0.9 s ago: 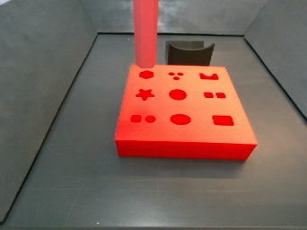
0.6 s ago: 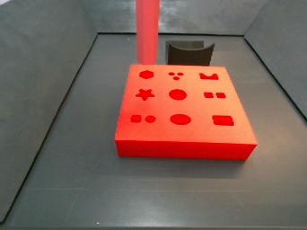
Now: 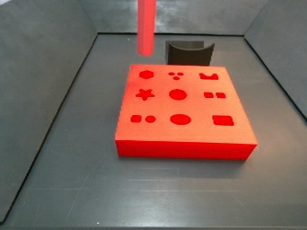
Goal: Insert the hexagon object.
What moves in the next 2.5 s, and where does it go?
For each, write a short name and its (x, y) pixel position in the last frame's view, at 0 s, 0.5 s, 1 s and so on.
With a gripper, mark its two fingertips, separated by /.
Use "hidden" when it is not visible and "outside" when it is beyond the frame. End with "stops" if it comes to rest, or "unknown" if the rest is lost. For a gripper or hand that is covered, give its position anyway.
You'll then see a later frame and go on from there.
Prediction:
red hexagonal peg: (146, 15) (148, 34) (146, 36) (146, 41) (145, 47) (144, 52)
robot gripper: outside (138, 8)/(158, 6) (136, 12)/(156, 9) (136, 20)/(156, 17) (135, 27)/(155, 24) (135, 33)/(154, 30)

